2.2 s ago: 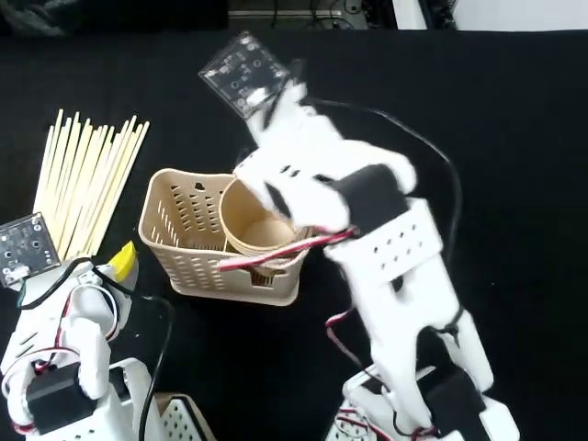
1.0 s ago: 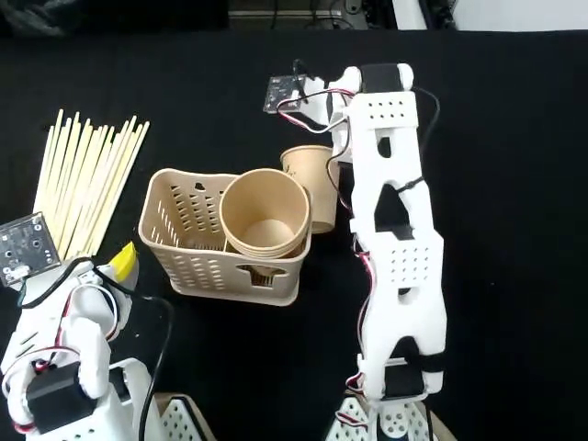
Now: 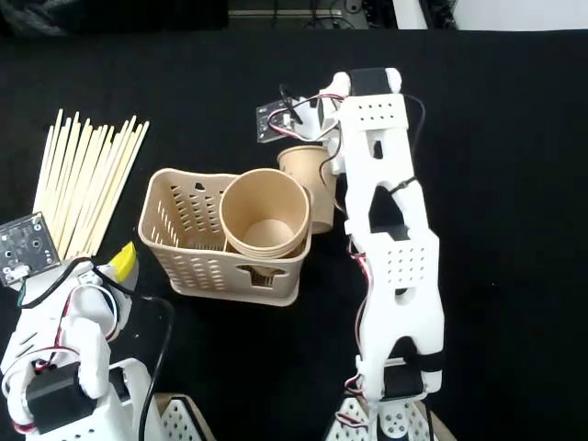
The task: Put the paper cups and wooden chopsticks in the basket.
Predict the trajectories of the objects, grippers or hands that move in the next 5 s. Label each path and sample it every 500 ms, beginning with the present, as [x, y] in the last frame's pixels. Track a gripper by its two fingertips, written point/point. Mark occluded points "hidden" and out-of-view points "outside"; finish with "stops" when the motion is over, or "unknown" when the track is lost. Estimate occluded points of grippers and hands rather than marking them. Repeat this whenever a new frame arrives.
brown paper cup: [308, 187] [305, 187] [351, 180] [396, 172] [467, 163] [462, 165] [462, 165] [462, 165] [458, 167] [452, 170] [446, 172]
right gripper: [327, 168]/[326, 158] [323, 166]/[323, 159] [370, 160]/[370, 151] [416, 154]/[417, 144] [439, 157]/[443, 132] [485, 160]/[498, 141] [492, 164]/[503, 145] [493, 161]/[503, 147] [498, 166]/[506, 152] [504, 173]/[511, 157] [504, 178]/[510, 162]

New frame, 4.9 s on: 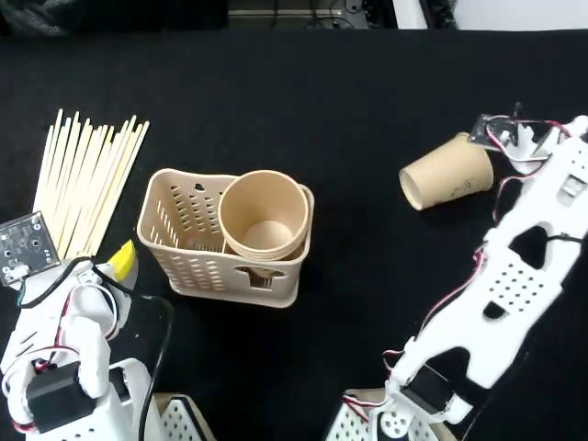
brown paper cup: [447, 172] [438, 175] [429, 178] [440, 178] [423, 165] [329, 168] [316, 161] [303, 154] [292, 160] [283, 186] [283, 185]
right gripper: [508, 178]/[514, 162] [487, 176]/[493, 163] [465, 173]/[472, 164] [472, 181]/[477, 174] [458, 175]/[462, 168] [379, 212]/[385, 204] [367, 198]/[373, 190] [354, 185]/[362, 176] [345, 184]/[351, 176] [338, 203]/[344, 195] [290, 220]/[297, 193]

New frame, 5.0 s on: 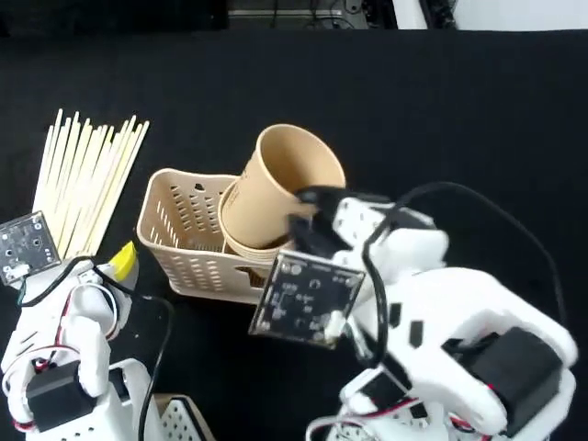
brown paper cup: [283, 185] [283, 185] [279, 189] [272, 197] [265, 205] [262, 208] [263, 208] [264, 208] [263, 214] stops
left gripper: [127, 246]/[132, 242] [127, 246]/[132, 242] [127, 246]/[132, 242] [127, 246]/[132, 242] [127, 246]/[132, 242] [126, 246]/[132, 242] [125, 247]/[131, 243] [124, 247]/[130, 243] [73, 242]/[117, 243] [54, 222]/[110, 226] [68, 194]/[125, 202]
right gripper: [290, 220]/[297, 193] [256, 231]/[264, 207] [261, 217]/[269, 196] [259, 209]/[266, 195] [257, 202]/[263, 193] [265, 203]/[271, 196] [280, 210]/[286, 203] [294, 218]/[300, 210] [372, 209]/[380, 204] [389, 214]/[396, 210] [384, 220]/[390, 216]

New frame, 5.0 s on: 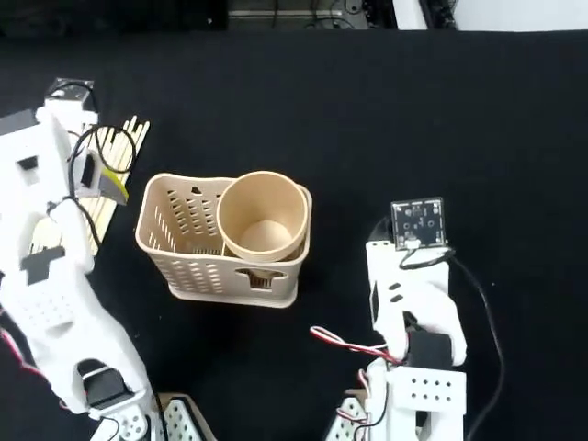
pile of wooden chopsticks: [84, 186] [84, 186] [80, 186] [78, 186] [73, 186] [69, 187] stops
wooden chopstick: [101, 187] [101, 187] [94, 185] [87, 185] [83, 184] hidden hidden [41, 186] [51, 169] [57, 190] [68, 233]
wooden chopstick: [108, 189] [108, 189] [97, 186] [89, 186] [84, 185] hidden hidden [43, 190] [49, 177] [55, 196] [67, 235]
left gripper: [68, 194]/[125, 202] [74, 190]/[124, 201] [89, 183]/[110, 190] [88, 179]/[102, 184] [69, 175]/[83, 180] [40, 170]/[53, 174] [26, 166]/[39, 169] [32, 175]/[45, 176] [42, 163]/[55, 161] [53, 188]/[66, 184] [74, 232]/[87, 229]
right gripper: [384, 220]/[390, 216] [371, 221]/[378, 218] stops

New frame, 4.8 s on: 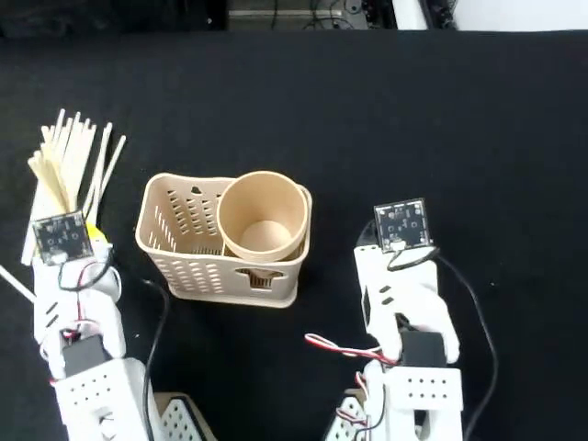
wooden chopstick: [70, 220] [66, 251] [59, 256] [50, 252] [21, 236] [0, 230] [58, 178] [127, 161] [141, 173] [154, 187] [186, 241]
wooden chopstick: [68, 223] [66, 253] [58, 257] [47, 252] [20, 221] [1, 161] [40, 167] [87, 160] [78, 152] [117, 149] [122, 192]
left gripper: [73, 224]/[86, 221] [75, 243]/[88, 241] [67, 249]/[78, 246] [47, 245]/[57, 241] [13, 220]/[17, 215] [0, 206]/[0, 200] [54, 158]/[62, 152] [126, 141]/[135, 137] [140, 152]/[149, 149] [152, 169]/[164, 168] [148, 183]/[194, 183]

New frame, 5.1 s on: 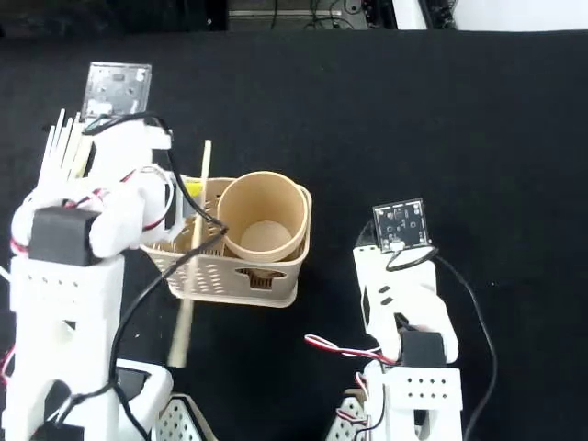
wooden chopstick: [193, 254] [195, 257] [190, 248] [185, 247] [184, 247] [186, 251] [178, 248] [165, 244] [173, 253] [177, 276] [168, 339]
left gripper: [146, 186]/[201, 186] [143, 178]/[199, 178] [165, 184]/[220, 186] [155, 153]/[211, 157] [134, 166]/[187, 175] [149, 199]/[198, 214] [167, 222]/[201, 236] [172, 216]/[182, 221] [171, 170]/[181, 172] [155, 106]/[164, 105] [139, 135]/[148, 133]

